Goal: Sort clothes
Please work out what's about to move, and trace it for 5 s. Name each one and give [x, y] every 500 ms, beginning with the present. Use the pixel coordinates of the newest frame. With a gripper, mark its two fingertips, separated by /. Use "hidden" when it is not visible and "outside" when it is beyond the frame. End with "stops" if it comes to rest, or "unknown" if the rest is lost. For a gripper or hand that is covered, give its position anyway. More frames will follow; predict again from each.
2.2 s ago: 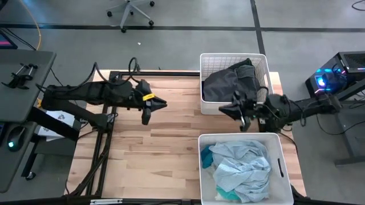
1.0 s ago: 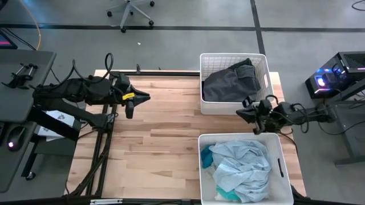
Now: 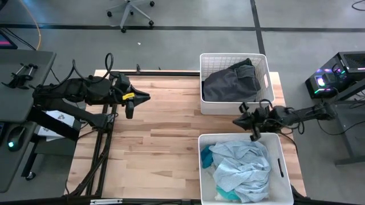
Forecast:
robot's right gripper: [233, 121]/[233, 121] [226, 121]/[226, 121] [226, 123]/[226, 123] [236, 111]/[236, 111] [229, 110]/[229, 110] [228, 116]/[228, 116] [233, 120]/[233, 120] [230, 123]/[230, 123] [229, 117]/[229, 117] [231, 101]/[231, 101] [227, 110]/[227, 110]

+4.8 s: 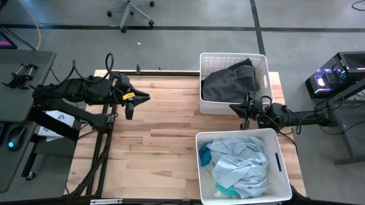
robot's left gripper: [149, 96]/[150, 97] [149, 96]/[150, 97] [149, 96]/[150, 98] [149, 95]/[150, 97] [149, 94]/[150, 96] [149, 94]/[150, 96] [149, 94]/[150, 96] [146, 93]/[147, 95] [134, 95]/[134, 96] [144, 109]/[144, 109] [146, 114]/[146, 114]
robot's right gripper: [228, 106]/[228, 106] [227, 118]/[227, 118] [238, 116]/[238, 116] [233, 110]/[233, 110] [223, 108]/[223, 108] [222, 111]/[222, 111] [224, 123]/[224, 123] [226, 121]/[226, 121] [223, 124]/[223, 124] stops

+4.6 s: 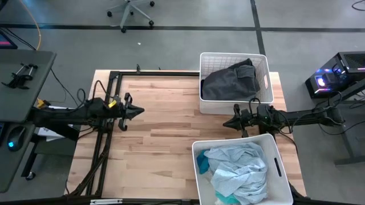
robot's left gripper: [145, 110]/[145, 110] [144, 114]/[144, 114] [144, 119]/[144, 119] stops
robot's right gripper: [223, 125]/[223, 125] [223, 125]/[223, 125] [223, 125]/[223, 125] [223, 125]/[223, 125] [224, 125]/[224, 125] [231, 119]/[231, 119] stops

